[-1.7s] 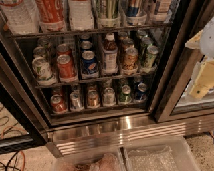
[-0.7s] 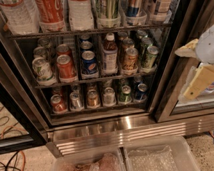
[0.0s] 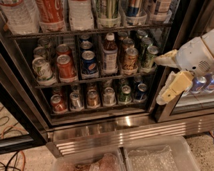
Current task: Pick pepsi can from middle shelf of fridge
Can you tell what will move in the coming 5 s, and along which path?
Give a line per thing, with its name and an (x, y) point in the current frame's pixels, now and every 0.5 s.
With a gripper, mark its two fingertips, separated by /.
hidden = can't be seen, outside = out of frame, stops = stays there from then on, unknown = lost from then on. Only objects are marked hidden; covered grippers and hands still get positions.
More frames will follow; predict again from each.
robot gripper: (154, 60)/(157, 103) (154, 60)/(157, 103) (149, 66)/(149, 108) (143, 72)/(137, 115) (137, 70)/(130, 116) (137, 71)/(128, 116) (132, 72)/(121, 115) (123, 73)/(109, 115) (107, 75)/(92, 119) (97, 76)/(81, 122) (98, 76)/(82, 121)

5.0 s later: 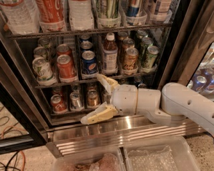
robot gripper: (98, 76)/(82, 121) (99, 79)/(77, 124) (100, 80)/(72, 123) (99, 79)/(67, 121) (99, 78)/(62, 119) (99, 79)/(60, 114) (100, 79)/(58, 109) (101, 79)/(60, 106) (100, 78)/(60, 106) (100, 75)/(60, 101) (104, 75)/(62, 95)

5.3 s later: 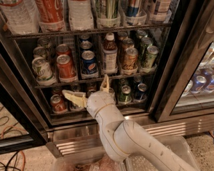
robot gripper: (106, 75)/(63, 92) (108, 75)/(64, 91) (108, 74)/(64, 90) (106, 72)/(62, 85) (103, 69)/(60, 84) (101, 68)/(61, 83) (99, 66)/(68, 80) (99, 65)/(71, 75) (102, 64)/(73, 73) (104, 63)/(74, 70) (102, 62)/(73, 68)

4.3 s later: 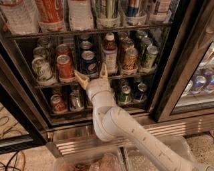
blue Pepsi can: (89, 63) (89, 63) (89, 63) (89, 63) (88, 63) (88, 63) (89, 63) (89, 62) (91, 54) (97, 60) (103, 66)
robot gripper: (104, 63)/(75, 71) (103, 62)/(74, 69) (102, 61)/(72, 67) (99, 61)/(72, 66) (97, 61)/(75, 66) (97, 61)/(78, 65) (97, 60)/(79, 64) (97, 58)/(79, 63) (100, 51)/(80, 55) (107, 57)/(85, 62) (113, 63)/(91, 68)

